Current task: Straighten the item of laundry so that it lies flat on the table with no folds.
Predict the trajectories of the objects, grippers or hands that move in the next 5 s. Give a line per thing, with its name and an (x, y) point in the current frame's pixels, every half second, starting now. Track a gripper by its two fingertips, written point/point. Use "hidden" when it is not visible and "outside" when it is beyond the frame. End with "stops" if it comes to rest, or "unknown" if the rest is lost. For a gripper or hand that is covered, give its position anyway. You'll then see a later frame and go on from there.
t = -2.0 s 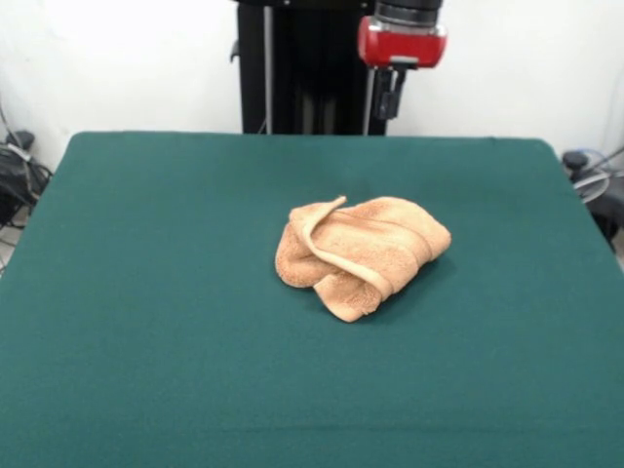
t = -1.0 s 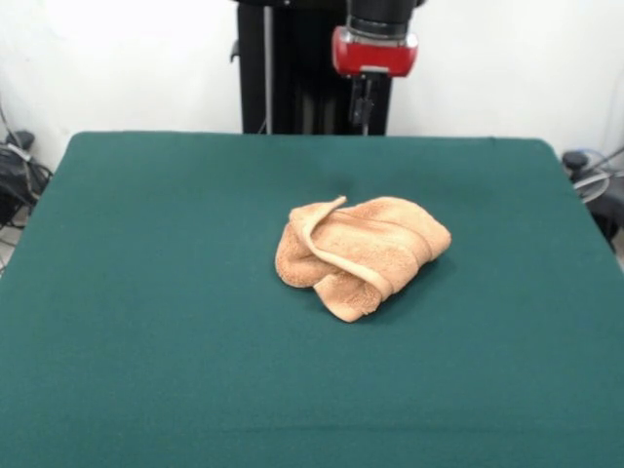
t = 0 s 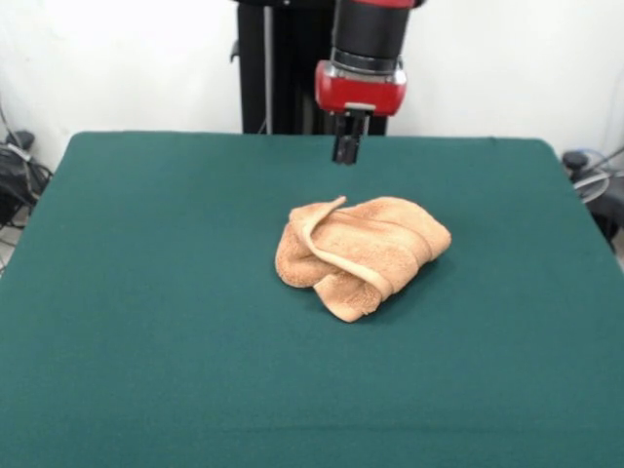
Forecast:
black two-finger gripper: (336, 161)/(349, 163) (319, 184)/(331, 186) (317, 207)/(330, 210) (306, 212)/(346, 215) (304, 213)/(349, 217) (300, 211)/(345, 215) (295, 207)/(342, 213) (296, 208)/(341, 214) (298, 214)/(343, 219) (300, 218)/(344, 223) (302, 218)/(342, 223)

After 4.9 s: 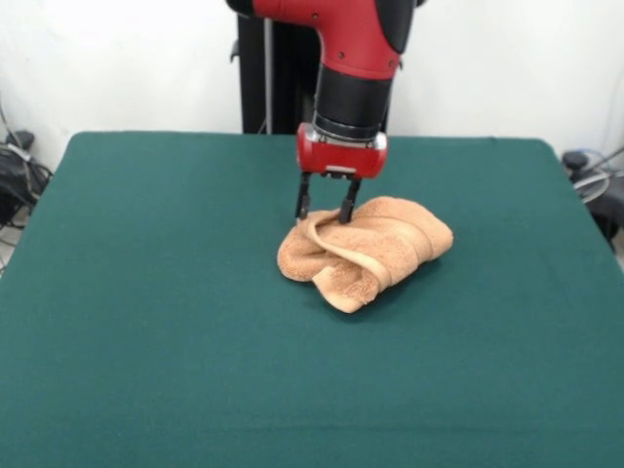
orange towel: (363, 249) (362, 250) (361, 251) (356, 247) (343, 234) (334, 217) (336, 210) (369, 185) (409, 163) (388, 159) (313, 161)
black two-finger gripper: (300, 218)/(344, 223) (310, 218)/(334, 222) (312, 217)/(327, 220) (297, 203)/(312, 207) (276, 168)/(292, 171) (276, 134)/(292, 137) (300, 111)/(318, 114) (387, 70)/(404, 67) (443, 37)/(460, 32) (404, 32)/(420, 28) outside

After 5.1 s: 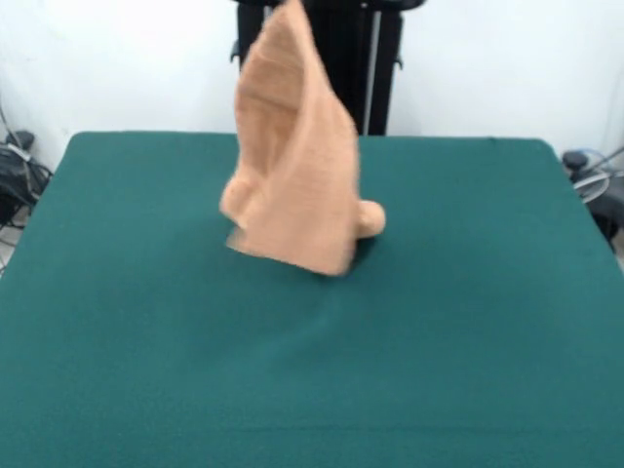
orange towel: (296, 161) (265, 129) (223, 126) (186, 131) (187, 140) (187, 144) (164, 129) (135, 118) (111, 115) (92, 110) (87, 107)

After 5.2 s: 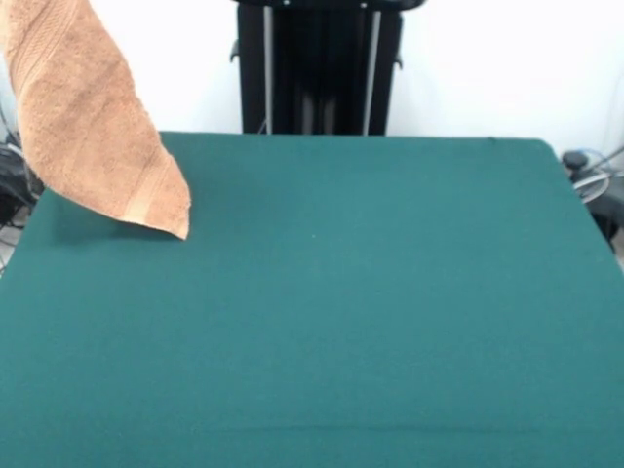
orange towel: (86, 106) (93, 95) (151, 86) (170, 106) (143, 102) (64, 88) (61, 97) (76, 105) (96, 112) (116, 105) (138, 100)

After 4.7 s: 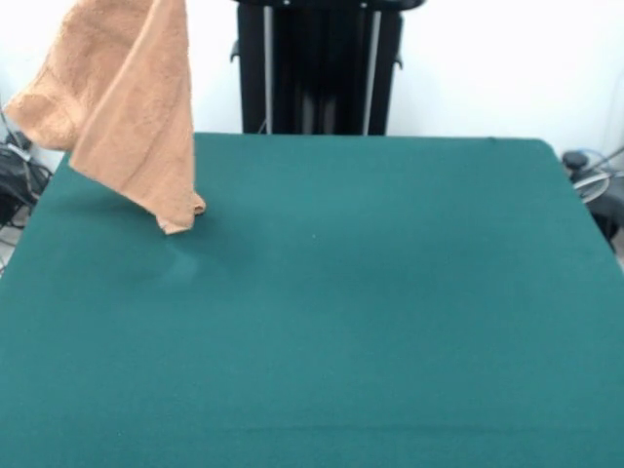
orange towel: (125, 100) (146, 99) (175, 116) (198, 135) (215, 149) (228, 158) (241, 161) (255, 169) (270, 175) (279, 179) (285, 178)
black two-finger gripper: outside outside outside (263, 14)/(281, 15) (281, 28)/(299, 29) (300, 40)/(318, 41) (317, 47)/(333, 49) (325, 54)/(339, 58) (337, 67)/(351, 72) (348, 77)/(361, 84) (359, 81)/(372, 86)

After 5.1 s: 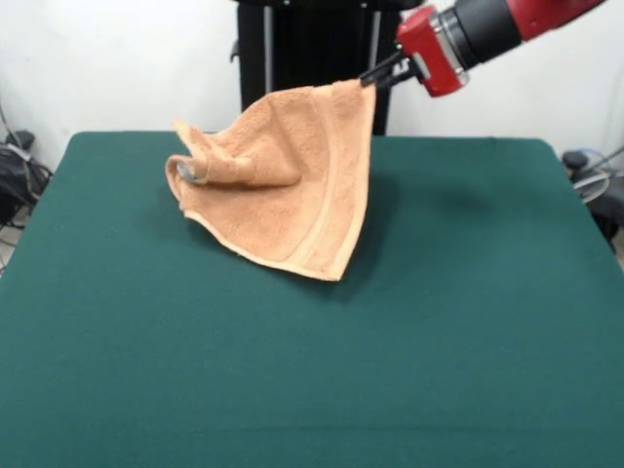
orange towel: (286, 177) (293, 178) (295, 182) (296, 183) (295, 182) (293, 181) (290, 178) (300, 191) (301, 192) (303, 194) (305, 197)
black two-finger gripper: (361, 81)/(374, 86) (382, 99)/(393, 108) (389, 116)/(400, 124) (390, 125)/(401, 133) (395, 130)/(406, 138) (399, 136)/(409, 145) (400, 139)/(409, 150) (405, 142)/(416, 152) (405, 142)/(415, 152) (408, 145)/(419, 155) (418, 150)/(428, 161)

